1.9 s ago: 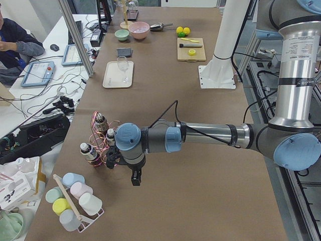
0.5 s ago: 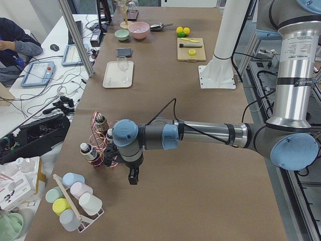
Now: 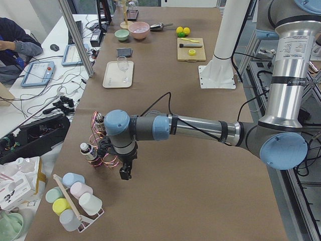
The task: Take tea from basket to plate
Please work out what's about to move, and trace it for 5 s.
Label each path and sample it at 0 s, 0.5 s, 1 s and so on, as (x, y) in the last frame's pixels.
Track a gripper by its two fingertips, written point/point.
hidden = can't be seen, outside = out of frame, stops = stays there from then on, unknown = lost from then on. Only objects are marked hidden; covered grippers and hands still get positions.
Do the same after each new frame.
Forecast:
copper wire basket: (106, 143) (106, 143) (106, 143) (106, 143) (106, 143) (106, 143) (106, 143) (106, 143) (109, 141) (110, 139) (108, 132)
tea bottle with white cap: (101, 124) (101, 124) (101, 124) (101, 124) (101, 124) (101, 124) (101, 124) (101, 124) (102, 124) (101, 122) (100, 115)
tea bottle with white cap: (91, 154) (91, 154) (91, 154) (91, 154) (91, 154) (91, 154) (91, 154) (92, 154) (95, 154) (96, 151) (94, 144)
tea bottle with white cap: hidden hidden hidden (114, 141) (114, 141) (114, 141) (114, 141) (114, 140) (117, 138) (118, 135) (115, 128)
robot's left gripper: (129, 177)/(135, 159) (110, 163)/(125, 150) (94, 141)/(114, 136) (90, 125)/(109, 122) (89, 120)/(108, 118) (88, 121)/(107, 119) (90, 122)/(107, 121) (93, 123)/(104, 122) (94, 121)/(99, 121) (90, 118)/(95, 118) (87, 111)/(92, 111)

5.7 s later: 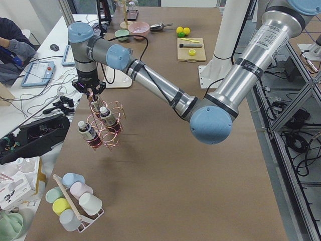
copper wire basket: (105, 123) (112, 117) (118, 112) (125, 106) (127, 100) (129, 93) (135, 86) (144, 80) (152, 73) (157, 69) (159, 66)
tea bottle with white cap: (98, 105) (105, 101) (111, 97) (117, 93) (119, 87) (120, 80) (126, 74) (134, 68) (142, 63) (147, 59) (149, 55)
tea bottle with white cap: (90, 134) (98, 128) (105, 123) (113, 117) (116, 109) (119, 102) (126, 95) (136, 89) (146, 82) (151, 77) (153, 74)
tea bottle with white cap: (110, 119) (116, 113) (123, 108) (129, 102) (132, 96) (134, 90) (140, 83) (149, 76) (157, 70) (162, 65) (163, 63)
robot's left gripper: (89, 99)/(94, 99) (95, 94)/(100, 94) (103, 88)/(108, 88) (109, 83)/(113, 83) (115, 77)/(119, 77) (120, 69)/(124, 69) (125, 62)/(129, 62) (132, 55)/(136, 55) (143, 50)/(146, 49) (150, 46)/(153, 45) (156, 42)/(159, 41)
robot's right gripper: outside (152, 2)/outside (150, 9)/(147, 7) (147, 17)/(143, 14) (145, 22)/(141, 20) (146, 26)/(140, 23) (148, 32)/(142, 28) (150, 29)/(143, 26) (152, 24)/(145, 23) (160, 19)/(152, 19) (166, 19)/(157, 19)

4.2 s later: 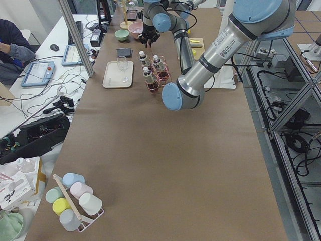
copper wire basket: (156, 71) (158, 68) (159, 65) (161, 62) (165, 63) (168, 64) stops
tea bottle with white cap: (145, 61) (148, 57) (150, 54) (153, 50) (156, 52) (160, 54) stops
tea bottle with white cap: (150, 79) (152, 76) (153, 72) (155, 69) (159, 70) (163, 71) stops
tea bottle with white cap: (160, 67) (162, 64) (164, 62) (166, 59) (170, 60) (174, 61) stops
robot's left gripper: (146, 48)/(149, 48) (153, 44)/(156, 43) (158, 41)/(161, 40) (160, 40)/(163, 40) (161, 41)/(164, 42) stops
robot's right gripper: (155, 22)/(147, 22) (163, 19)/(155, 19) (167, 20)/(158, 19) (167, 25)/(157, 23) (166, 29)/(156, 27) (164, 37)/(155, 34) (162, 43)/(153, 40) (160, 45)/(152, 43) (161, 46)/(153, 44) (160, 47)/(153, 45) (158, 47)/(154, 46)

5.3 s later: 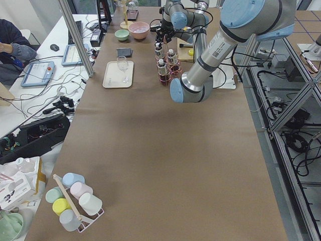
copper wire basket: (168, 64) (168, 64) (169, 65) (169, 65) (168, 64) (164, 65) (155, 67) (146, 70) (142, 76) (140, 84) (138, 92)
tea bottle with white cap: (160, 53) (161, 50) (163, 49) (162, 45) (158, 38) (151, 36) (140, 40) (129, 44) (124, 46) (121, 47) (118, 49)
tea bottle with white cap: (163, 71) (163, 71) (162, 71) (162, 71) (162, 71) (159, 72) (149, 74) (139, 76) (135, 83) (133, 93) (131, 103)
tea bottle with white cap: (174, 61) (174, 61) (175, 62) (175, 62) (174, 61) (170, 62) (160, 64) (151, 67) (147, 73) (145, 80) (144, 88)
robot's left gripper: (162, 43)/(165, 43) (162, 43)/(165, 43) (162, 43)/(165, 43) (162, 43)/(165, 43) (161, 43)/(165, 43) (159, 44)/(162, 44) (154, 44)/(157, 44) (147, 46)/(150, 46) (139, 51)/(142, 51) (133, 58)/(136, 58) (127, 69)/(131, 68)
robot's right gripper: (158, 47)/(155, 46) (159, 43)/(156, 43) (161, 37)/(158, 37) (161, 32)/(157, 32) (157, 25)/(154, 25) (149, 21)/(146, 20) (134, 28)/(132, 27) (122, 32)/(120, 31) (116, 36)/(114, 34) (114, 38)/(112, 36) (114, 43)/(113, 42)

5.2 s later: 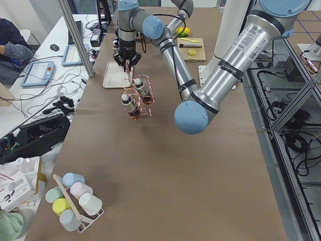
copper wire basket: (138, 94) (135, 107) (136, 118) (139, 128) (139, 136) (136, 141) (133, 145) (133, 147) stops
tea bottle with white cap: (117, 49) hidden hidden hidden hidden hidden (121, 57) stops
tea bottle with white cap: (131, 106) (127, 120) (126, 131) (127, 140) (125, 147) (121, 151) (117, 155) (118, 157) stops
tea bottle with white cap: (143, 91) (141, 104) (142, 115) (145, 126) (145, 133) (142, 138) (139, 142) (139, 144) stops
robot's left gripper: (125, 72)/(129, 72) (121, 84)/(125, 84) (122, 96)/(126, 96) (124, 107)/(129, 108) (127, 117)/(131, 117) (126, 120)/(130, 120) (123, 125)/(128, 126) (122, 129)/(126, 129) (121, 128)/(127, 129) (115, 124)/(134, 124) (115, 127)/(135, 123)
robot's right gripper: (114, 44)/(112, 42) (114, 44)/(112, 42) (114, 46)/(113, 44) (115, 46)/(113, 44) (116, 47)/(113, 43) (118, 44)/(114, 40) (121, 39)/(116, 35) (130, 32)/(125, 28) (136, 20)/(131, 17) (141, 16)/(140, 12) (152, 15)/(153, 11)

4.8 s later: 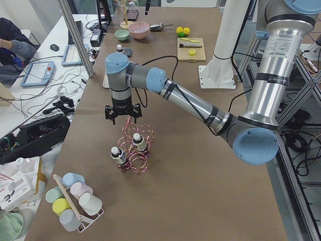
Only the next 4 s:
robot's left gripper: (115, 124)/(135, 123) (115, 131)/(133, 122) (118, 141)/(125, 123) (112, 162)/(118, 144) (121, 186)/(126, 166) (122, 196)/(126, 176) (119, 188)/(121, 168) (119, 181)/(120, 162) (119, 177)/(120, 158)
robot's right gripper: (146, 15)/(146, 11) (159, 13)/(160, 10) (167, 8)/(166, 5) (169, 4)/(169, 1) stops

